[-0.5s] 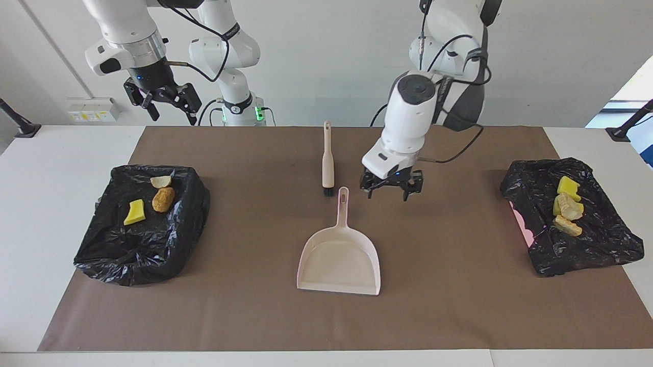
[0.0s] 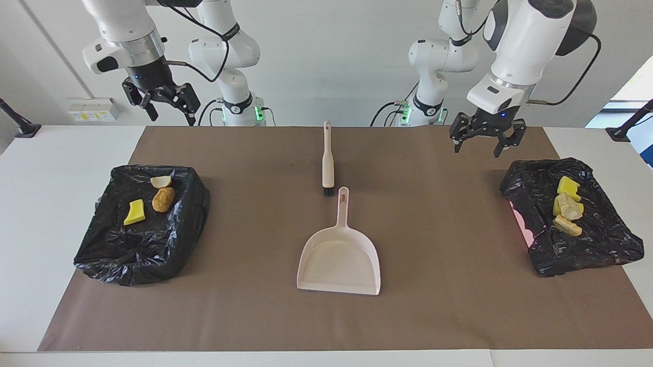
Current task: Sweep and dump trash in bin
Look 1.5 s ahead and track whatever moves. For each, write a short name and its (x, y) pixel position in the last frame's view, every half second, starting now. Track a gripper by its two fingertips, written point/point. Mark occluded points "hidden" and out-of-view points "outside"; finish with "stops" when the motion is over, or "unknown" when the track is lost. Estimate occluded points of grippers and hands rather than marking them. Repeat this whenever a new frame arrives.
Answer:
robot's left gripper: (458, 151)/(494, 155) (497, 115)/(536, 119) stops

